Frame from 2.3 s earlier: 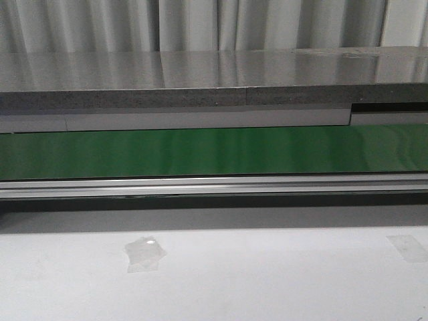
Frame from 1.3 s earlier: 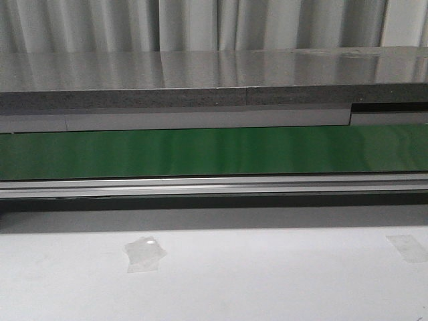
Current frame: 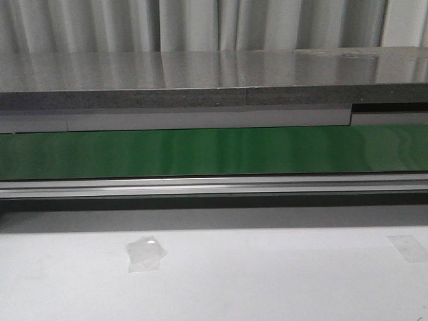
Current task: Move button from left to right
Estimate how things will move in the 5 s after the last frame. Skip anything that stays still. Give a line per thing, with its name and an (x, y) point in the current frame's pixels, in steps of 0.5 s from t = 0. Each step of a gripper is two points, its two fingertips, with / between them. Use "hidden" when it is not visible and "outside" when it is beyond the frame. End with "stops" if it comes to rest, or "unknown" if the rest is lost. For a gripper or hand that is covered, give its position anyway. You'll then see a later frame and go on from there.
black push button with yellow cap: hidden hidden hidden (4, 134) (15, 140) (39, 142) (69, 142) (99, 141) (128, 141) (157, 140) (184, 139)

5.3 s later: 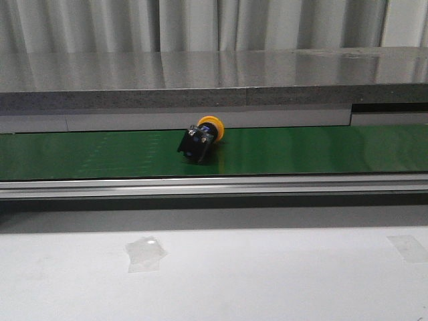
black push button with yellow cap: (201, 139) (227, 138) (255, 137) (283, 136) (312, 135) (340, 135) (348, 135) hidden hidden hidden hidden
robot's right gripper: outside outside outside (423, 53)/outside (346, 87)/(394, 100) (327, 125)/(372, 137) (338, 135)/(361, 141) outside outside outside outside

